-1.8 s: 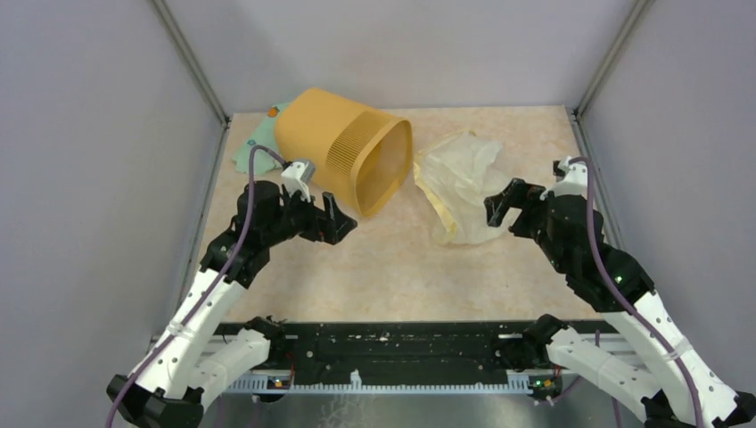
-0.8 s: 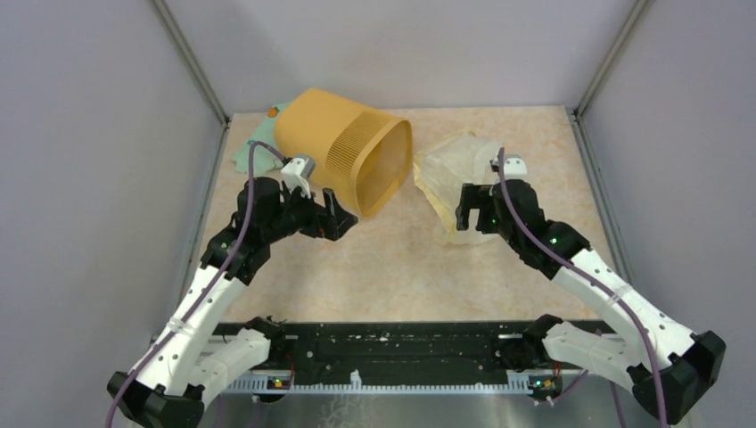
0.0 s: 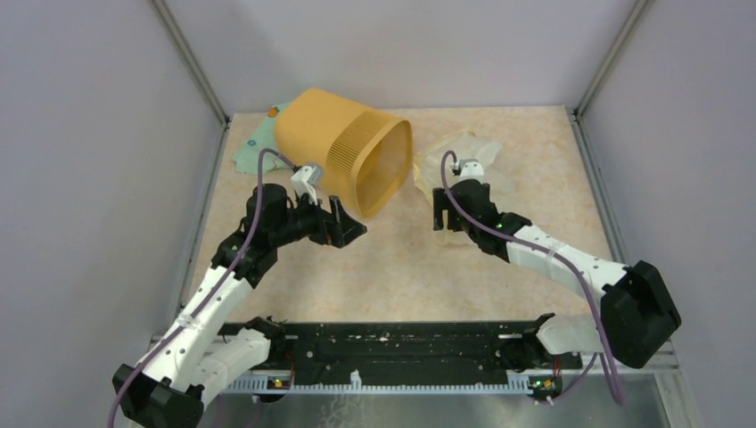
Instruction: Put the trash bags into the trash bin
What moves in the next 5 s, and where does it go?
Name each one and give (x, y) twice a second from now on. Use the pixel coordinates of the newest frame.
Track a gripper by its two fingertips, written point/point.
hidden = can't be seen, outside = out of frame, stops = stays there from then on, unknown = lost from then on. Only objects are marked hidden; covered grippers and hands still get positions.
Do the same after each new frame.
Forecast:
translucent pale yellow trash bag: (462, 186) (462, 186) (437, 221) (417, 261) (418, 257) (420, 256) (425, 252) (442, 234) (448, 226) (440, 226) (438, 220)
robot's left gripper: (341, 219)/(365, 227) (343, 225)/(368, 230) (351, 229)/(374, 234) (354, 245)/(374, 245) (351, 253)/(372, 252) (361, 253)/(381, 253) (377, 251)/(377, 251) (385, 237)/(385, 237) (375, 209)/(375, 209) (378, 217)/(378, 217) (381, 216)/(381, 216)
robot's right gripper: (437, 214)/(465, 211) (453, 219)/(454, 219) (447, 216)/(447, 216) (462, 243)/(462, 243) (463, 231)/(486, 229) (434, 230)/(456, 220) (407, 256)/(429, 246) (419, 258)/(429, 255) (422, 261)/(433, 259) (411, 246)/(437, 240) (395, 245)/(422, 233)

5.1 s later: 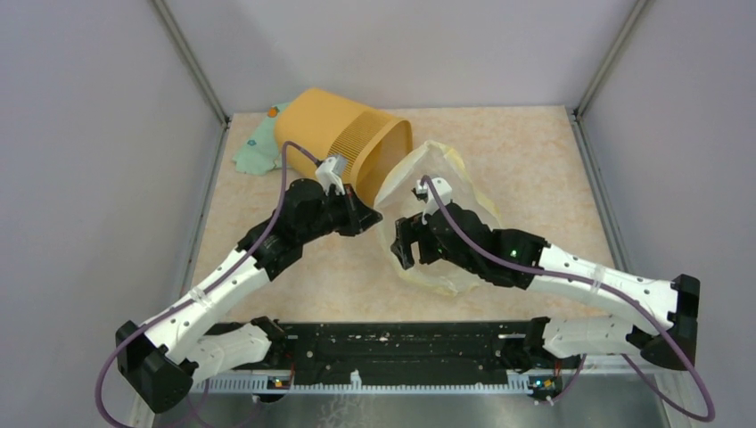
translucent pale yellow trash bag: (438, 219) (445, 218) (446, 213) (485, 205) (525, 196) (535, 201) (537, 202) (537, 203) (537, 206) (533, 213) (528, 219)
yellow plastic trash bin: (345, 149) (345, 149) (345, 149) (345, 149) (345, 149) (345, 149) (350, 147) (378, 156) (406, 169) (411, 179) (404, 184)
robot's left gripper: (381, 215)/(381, 215) (384, 210)/(384, 210) (373, 201)/(390, 203) (342, 196)/(371, 197) (338, 201)/(371, 200) (334, 196)/(363, 188) (334, 188)/(336, 188) (337, 183)/(338, 183) (354, 164)/(355, 164) (357, 186)/(358, 186) (351, 187)/(352, 187)
robot's right gripper: (392, 246)/(420, 233) (386, 248)/(404, 239) (418, 231)/(418, 231) (468, 210)/(468, 210) (499, 205)/(499, 205) (501, 202)/(501, 202) (499, 203)/(499, 203) (500, 203)/(500, 203) (508, 192)/(508, 192) (521, 172)/(521, 172) (515, 175)/(515, 175)

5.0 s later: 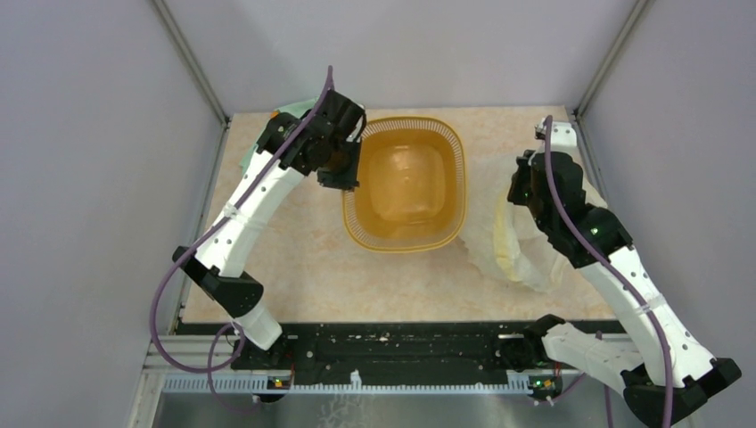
translucent pale yellow trash bag: (528, 219) (521, 219) (525, 205) (549, 170) (572, 135) (552, 117) (495, 128) (465, 148) (469, 130) (470, 116) (467, 116)
robot's left gripper: (351, 187)/(352, 187) (343, 191)/(349, 191) (337, 172)/(354, 173) (342, 156)/(344, 156) (358, 165)/(362, 166) (355, 168)/(375, 168) (330, 135)/(361, 137) (330, 132)/(358, 143) (370, 110)/(384, 131) (437, 128)/(457, 145) (421, 121)/(448, 135)
robot's right gripper: (515, 175)/(515, 175) (509, 177)/(509, 177) (509, 175)/(509, 175) (522, 147)/(522, 147) (581, 71)/(581, 71) (555, 37)/(555, 37) (525, 35)/(525, 35) (478, 54)/(478, 54) (479, 23)/(479, 23) (444, 24)/(444, 24) (458, 16)/(458, 16)

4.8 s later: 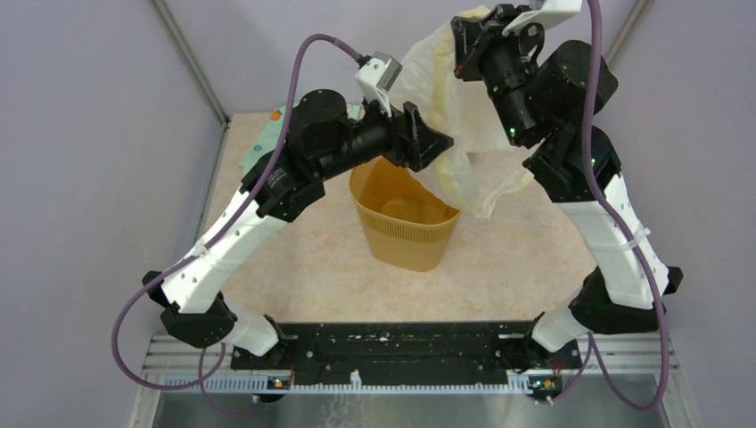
translucent pale yellow trash bag: (467, 116) (467, 116) (467, 117) (460, 122) (456, 123) (455, 124) (452, 122) (441, 118) (441, 104) (494, 62) (536, 28)
robot's left gripper: (427, 124)/(453, 138) (448, 132)/(468, 145) (422, 115)/(422, 115) (414, 115)/(414, 115) (409, 116)/(409, 116) (402, 115)/(402, 115) (395, 111)/(395, 111) (379, 100)/(379, 100) (377, 100)/(377, 100) (435, 49)/(435, 49) (450, 74)/(450, 74)
robot's right gripper: (454, 18)/(454, 18) (459, 18)/(459, 18) (451, 88)/(480, 78) (533, 123)/(579, 114) (502, 152)/(547, 144) (515, 149)/(563, 141) (516, 157)/(559, 151) (503, 170)/(548, 156) (486, 177)/(525, 161) (573, 30)/(573, 30) (493, 86)/(493, 86)

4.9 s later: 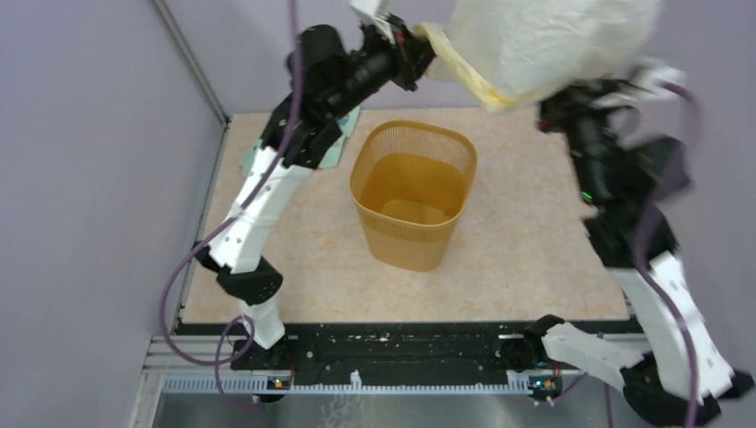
translucent pale yellow trash bag: (541, 26) (507, 43) (473, 60) (446, 97) (441, 107) (447, 113) (440, 122) (431, 134) (433, 138) (433, 141) (433, 144)
robot's left gripper: (444, 43)/(444, 43) (420, 52)/(420, 52) (403, 56)/(403, 56) (383, 71)/(383, 71) (381, 83)/(381, 83) (401, 93)/(401, 93) (394, 100)/(394, 100) (399, 105)/(399, 105) (385, 108)/(385, 108) (379, 109)/(379, 109) (388, 125)/(388, 125)
robot's right gripper: (539, 67)/(539, 67) (670, 16)/(670, 16) (536, 45)/(536, 45) (530, 66)/(530, 66) (497, 92)/(497, 92) (496, 103)/(528, 97) (510, 120)/(543, 114) (430, 142)/(455, 130) (407, 182)/(431, 168) (412, 197)/(440, 180) (389, 186)/(418, 172)

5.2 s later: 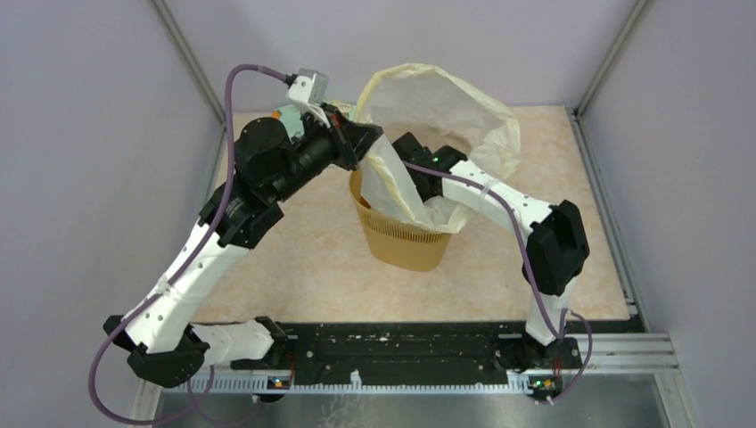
translucent pale yellow trash bag: (433, 147) (424, 150) (424, 152) (423, 154) (422, 154) (419, 152) (417, 150) (412, 157) (412, 164) stops
robot's left gripper: (381, 127)/(381, 127) (360, 135)/(360, 135) (365, 141)/(365, 141) (367, 144)/(367, 144) (364, 138)/(364, 138) (358, 136)/(358, 136) (354, 135)/(354, 135) (347, 149)/(347, 149) (350, 171)/(350, 171) (351, 185)/(352, 185) (348, 194)/(353, 193)
robot's right gripper: (401, 213)/(428, 199) (405, 220)/(431, 205) (396, 200)/(424, 187) (387, 171)/(417, 159) (399, 121)/(432, 104) (433, 103)/(461, 88) (436, 91)/(439, 90) (427, 99)/(429, 98) (424, 106)/(425, 106) (426, 113)/(432, 112) (431, 101)/(461, 97)

